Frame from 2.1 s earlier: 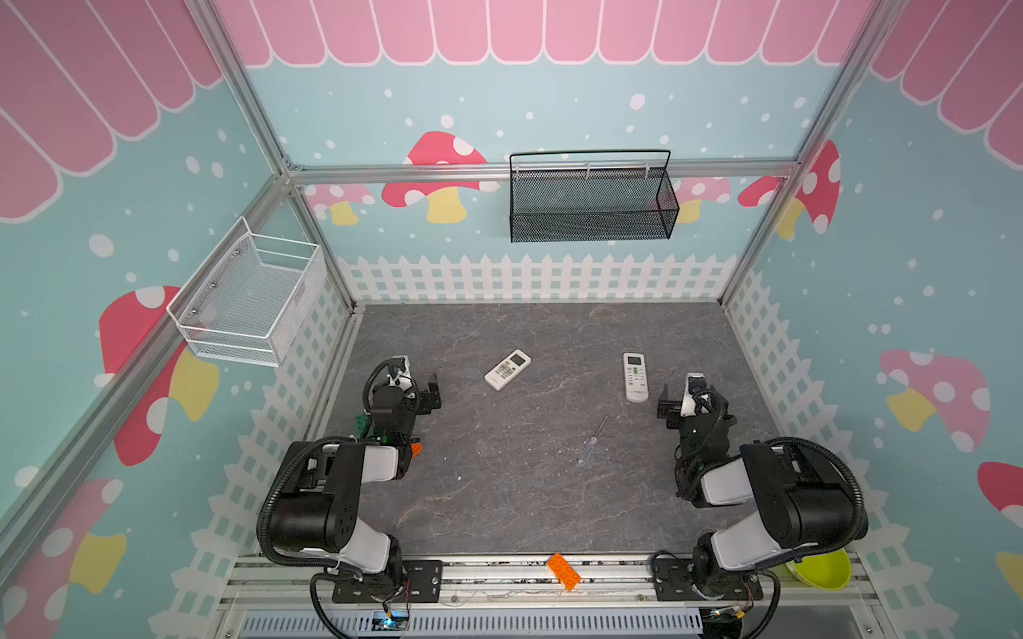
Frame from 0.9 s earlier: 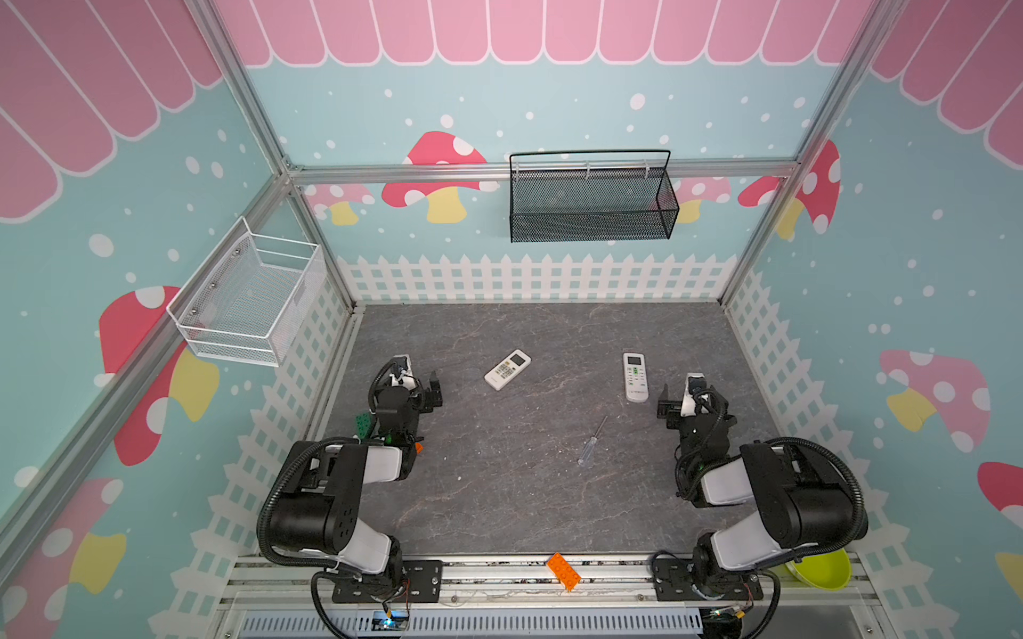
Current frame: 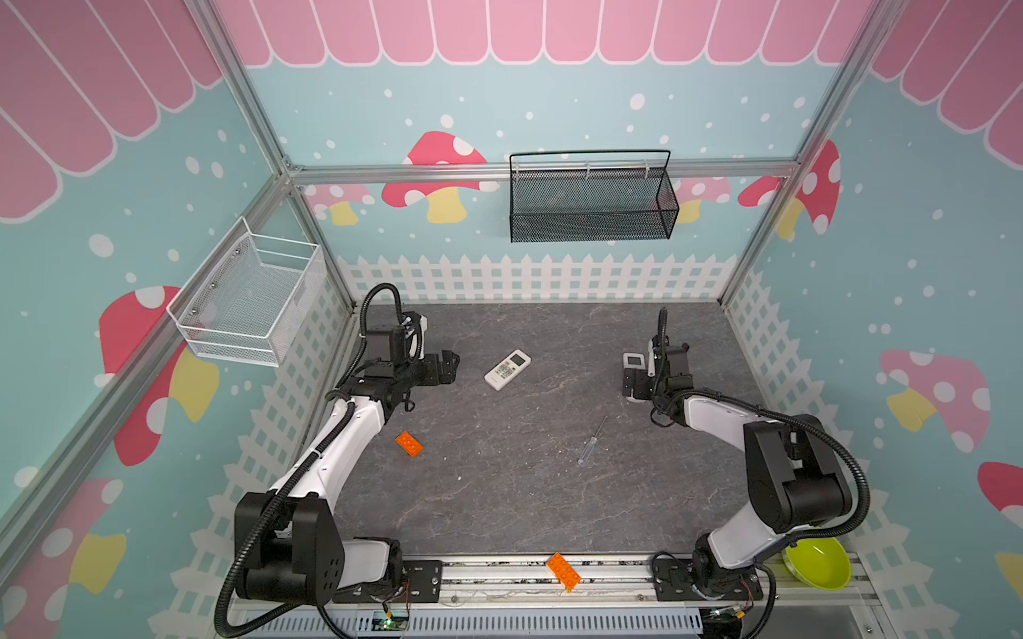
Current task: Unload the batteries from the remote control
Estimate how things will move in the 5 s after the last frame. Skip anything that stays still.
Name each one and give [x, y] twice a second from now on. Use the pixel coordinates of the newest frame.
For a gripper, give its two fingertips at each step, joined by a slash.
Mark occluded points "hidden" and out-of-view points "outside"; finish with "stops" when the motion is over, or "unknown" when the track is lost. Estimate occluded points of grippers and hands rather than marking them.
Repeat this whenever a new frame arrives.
white remote control with green buttons: [635, 377] [633, 376] [628, 367] [622, 326] [564, 323] [534, 358] [532, 366] [531, 371] [531, 372] [516, 371] [497, 402]
small white battery cover: hidden hidden hidden hidden hidden hidden hidden hidden hidden [537, 370] [518, 394]
robot's left gripper: [419, 359]/[457, 358] [421, 359]/[458, 358] [418, 350]/[457, 352] [458, 279]/[487, 318] [513, 295]/[505, 345] [524, 325]/[508, 355] [519, 349]/[510, 364] [516, 360]/[512, 365] [513, 362]/[510, 367] [493, 357]/[495, 363] [474, 418]/[477, 421]
robot's right gripper: [626, 376]/[663, 379] [618, 382]/[650, 383] [622, 385]/[643, 385] [616, 343]/[636, 337] [570, 349]/[579, 328] [547, 379]/[548, 357] [542, 387]/[542, 366] [543, 391]/[543, 370] [551, 398]/[554, 362] [576, 370]/[601, 331] [569, 387]/[589, 363]

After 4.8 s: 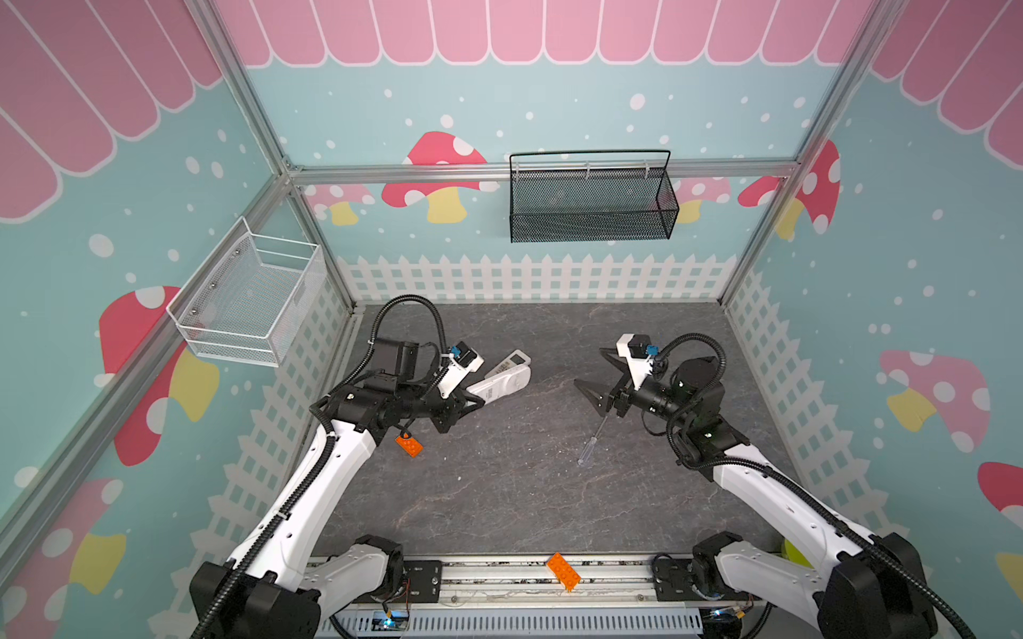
white remote control with green buttons: [497, 385] [497, 428] [506, 436] stops
small white battery cover: [518, 377] [518, 419] [527, 427] [530, 429] [530, 429] stops
robot's left gripper: [479, 398]/[482, 402] [482, 439]/[485, 440] [492, 450]/[495, 450] stops
robot's right gripper: [575, 380]/[599, 351] [554, 409]/[570, 392] [544, 431]/[556, 420] [531, 428]/[538, 420] [527, 430]/[532, 424] [528, 428]/[532, 425] [530, 431]/[535, 426] [536, 432]/[540, 428] [540, 434]/[543, 430] stops

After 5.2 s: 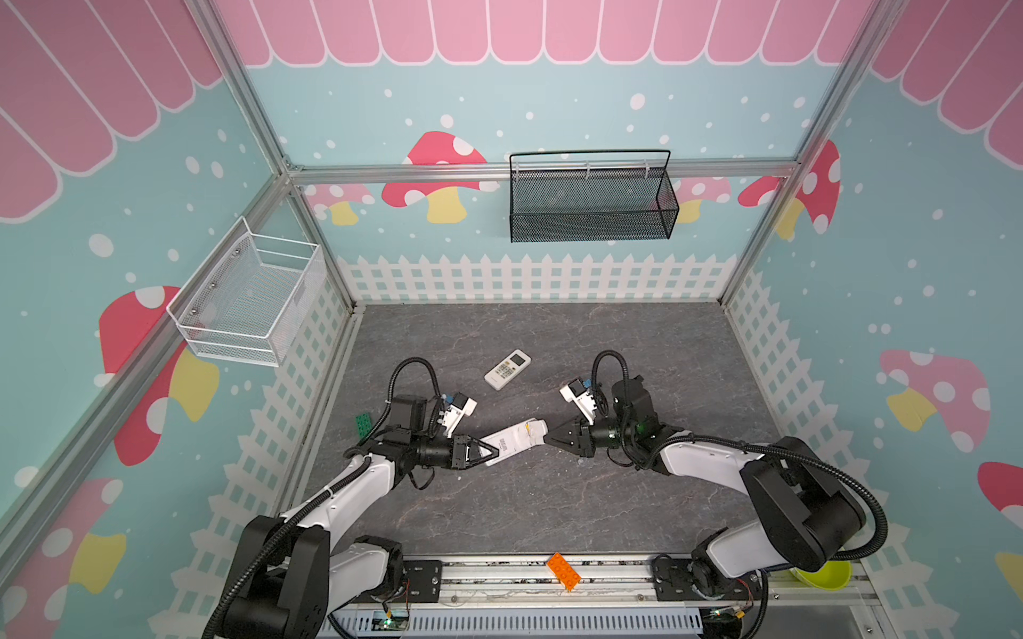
small white battery cover: [537, 430] [568, 414] [599, 398] [630, 382] hidden hidden hidden hidden hidden [671, 417] [671, 417]
robot's left gripper: [495, 454]/[497, 454] [495, 454]/[497, 453] [496, 455]/[498, 454] [503, 453]/[505, 452] [515, 451]/[518, 450] [519, 448]/[522, 447] [498, 453]/[510, 448] [470, 426]/[496, 423] [433, 408]/[467, 403] stops
robot's right gripper: [544, 439]/[546, 436] [542, 438]/[542, 436] [546, 430]/[547, 429] [620, 388]/[621, 388] [661, 406]/[663, 407] [664, 417]/[666, 417] [661, 419]/[666, 420] [653, 410]/[661, 411] [613, 422]/[632, 422] [587, 449]/[609, 447] [582, 452]/[601, 451]

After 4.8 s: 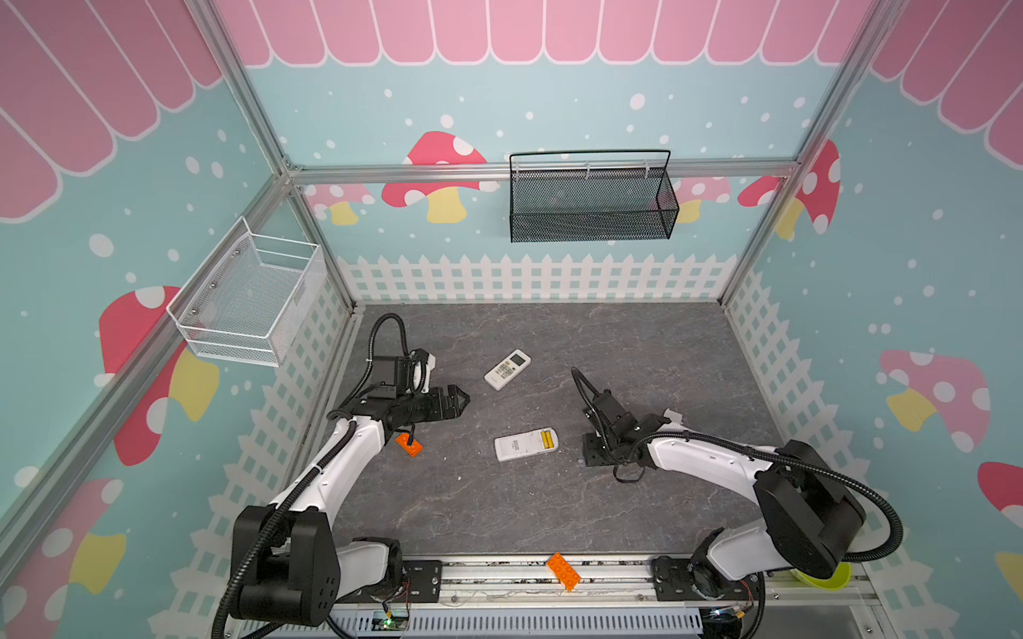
clear-handled screwdriver: [590, 443] [590, 443] [597, 439] [593, 420] [563, 402] [549, 422] [541, 435] [536, 433] [521, 421] [510, 390] [514, 379]
robot's left gripper: [433, 404]/[467, 399] [433, 404]/[467, 400] [430, 403]/[464, 401] [447, 368]/[482, 380] [477, 389]/[502, 400] [490, 397]/[506, 414] [510, 419]/[517, 436] [514, 426]/[514, 427] [500, 416]/[501, 417] [481, 384]/[481, 385] [481, 377]/[481, 377]
robot's right gripper: [584, 452]/[604, 451] [581, 454]/[598, 453] [590, 454]/[597, 453] [596, 433]/[602, 431] [576, 420]/[579, 415] [561, 435]/[563, 428] [549, 447]/[550, 440] [546, 450]/[547, 444] [554, 445]/[560, 423] [569, 405]/[598, 379] [551, 382]/[565, 368]

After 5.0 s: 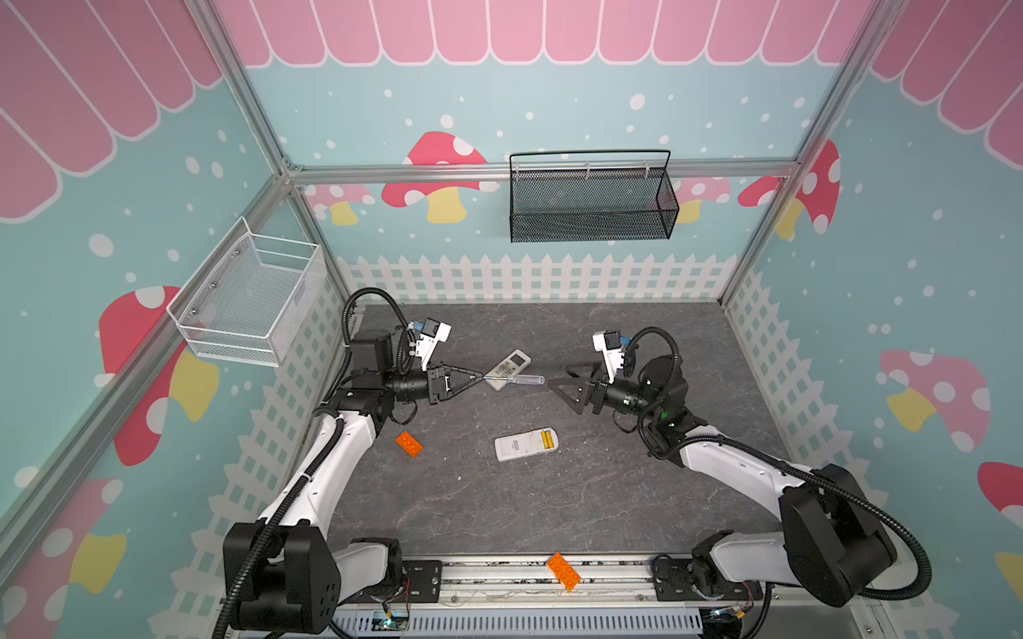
clear-handled screwdriver: [515, 379] [516, 379] [517, 380] [518, 381] [527, 382] [548, 383] [568, 383] [578, 399] [584, 418] [578, 427] [580, 436]
robot's left gripper: [481, 376]/[482, 377] [485, 378]/[485, 379] [487, 377]/[487, 377] [491, 382]/[491, 382] [491, 382]/[491, 382] [485, 376]/[487, 380] [493, 382]/[509, 403] [507, 399]/[520, 435] [517, 418]/[527, 454] [532, 420]/[537, 456] [533, 432]/[533, 459]
robot's right gripper: [550, 382]/[563, 367] [544, 380]/[547, 370] [530, 379]/[529, 370] [519, 385]/[518, 379] [516, 385]/[516, 381] [527, 385]/[527, 383] [570, 385]/[572, 381] [586, 397]/[590, 392] [589, 423]/[592, 417] [586, 434]/[588, 428] [588, 444]/[591, 438]

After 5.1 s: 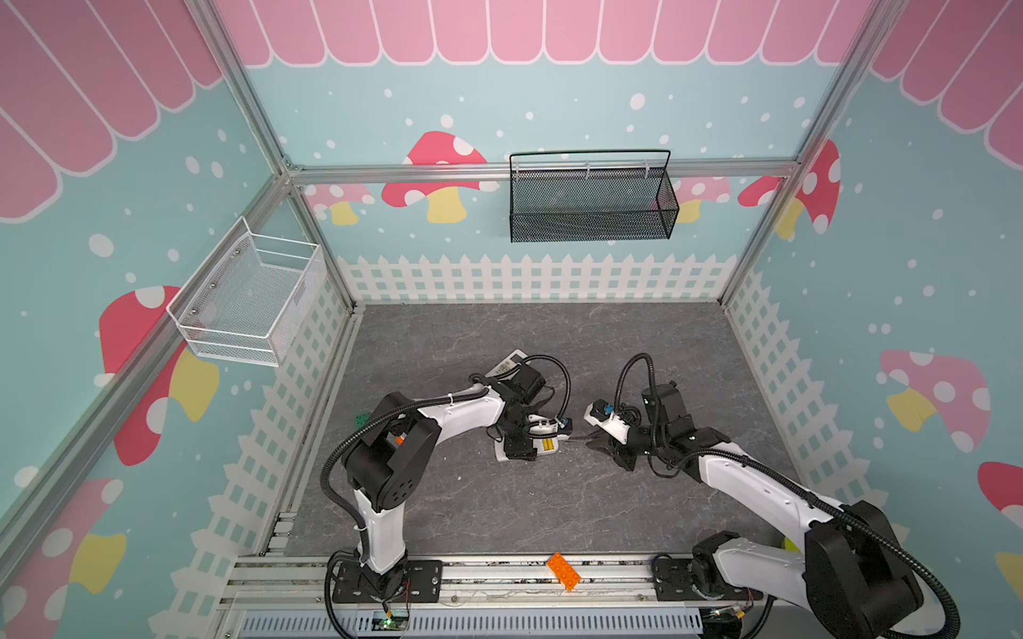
clear-handled screwdriver: [580, 438] [572, 452] [566, 458] [561, 457] [558, 458] stops
robot's left gripper: [533, 433]/[532, 459] [529, 449]/[526, 473] stops
robot's right gripper: [588, 445]/[590, 438] [581, 457]/[582, 451] [574, 464]/[575, 458] [569, 461]/[569, 455] stops

